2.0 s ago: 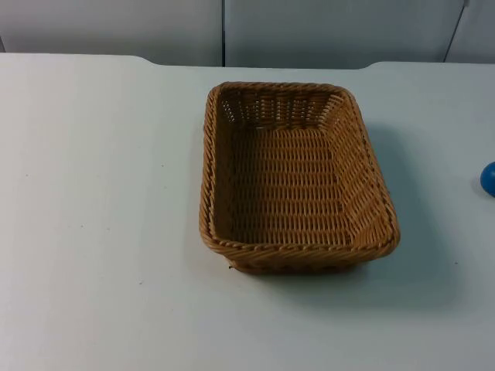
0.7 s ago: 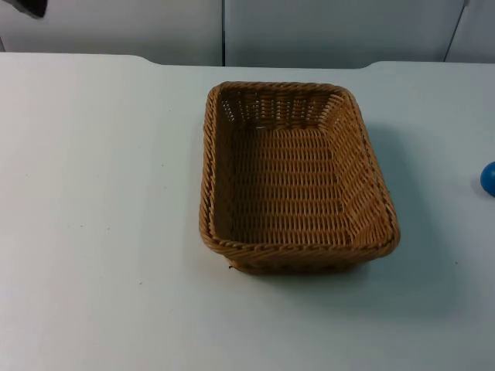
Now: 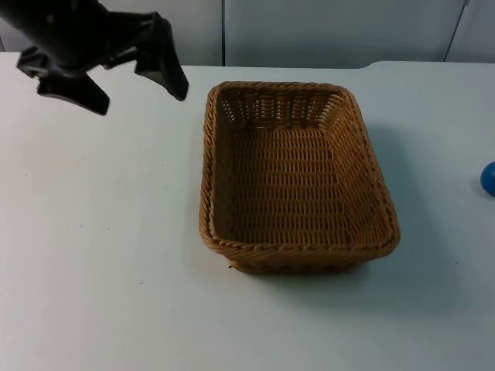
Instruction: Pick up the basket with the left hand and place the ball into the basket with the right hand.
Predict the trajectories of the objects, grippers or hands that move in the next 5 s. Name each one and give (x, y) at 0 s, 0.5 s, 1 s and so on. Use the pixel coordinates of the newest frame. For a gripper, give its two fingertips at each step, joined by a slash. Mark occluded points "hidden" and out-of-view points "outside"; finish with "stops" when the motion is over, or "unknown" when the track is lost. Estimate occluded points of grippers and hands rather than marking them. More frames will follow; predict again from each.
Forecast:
brown wicker basket: (295, 179) (295, 179) (295, 179) (291, 186) (290, 182) (264, 120) (221, 162) (216, 154) stops
left gripper: (105, 108)/(183, 95) (142, 134)/(203, 124) (180, 159)/(222, 152) (209, 170)/(231, 172) (208, 169)/(229, 169) (172, 108)/(197, 108) (118, 149)/(151, 146) (104, 144)/(141, 138) stops

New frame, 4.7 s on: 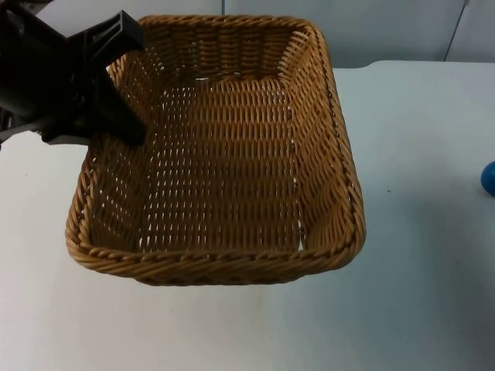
brown wicker basket: (217, 153) (217, 153) (217, 153) (217, 153) (217, 153) (217, 151) (217, 151) (217, 151) (217, 151) (215, 157) (209, 171)
blue ball: (493, 179) (493, 179) (493, 179) (493, 176) (493, 163) hidden hidden hidden (262, 57) (247, 110) (244, 131)
right gripper: outside (481, 161)/(493, 158) (462, 184)/(493, 181) (475, 180)/(493, 175) (479, 169)/(493, 162) outside outside outside (233, 67)/(282, 49) (220, 120)/(267, 101) (217, 140)/(263, 122)

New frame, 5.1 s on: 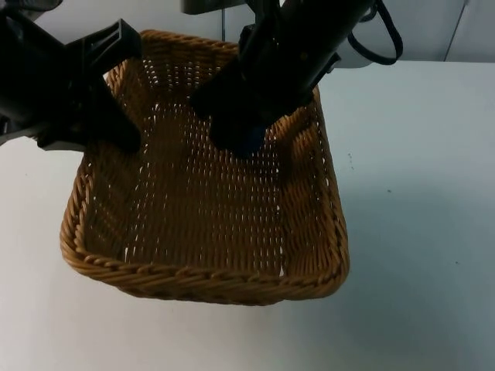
brown wicker basket: (207, 174) (214, 169) (213, 165) (212, 163) (212, 161) (209, 170) (200, 196) (193, 221) (191, 230) stops
blue ball: (243, 135) (253, 126) (274, 131) (273, 131) (271, 131) (267, 142) (254, 170) (245, 194) (244, 201) stops
left gripper: (97, 149)/(136, 145) (103, 151)/(141, 147) (101, 150)/(139, 145) (100, 149)/(138, 144) (99, 148)/(137, 142) (100, 156)/(136, 152) (99, 180)/(132, 177) (99, 212)/(129, 209) (93, 227)/(142, 214) (84, 230)/(167, 199) (63, 73)/(158, 34)
right gripper: (217, 145)/(262, 126) (206, 148)/(283, 113) (208, 138)/(285, 102) outside outside (444, 39)/(493, 6) outside outside outside outside outside

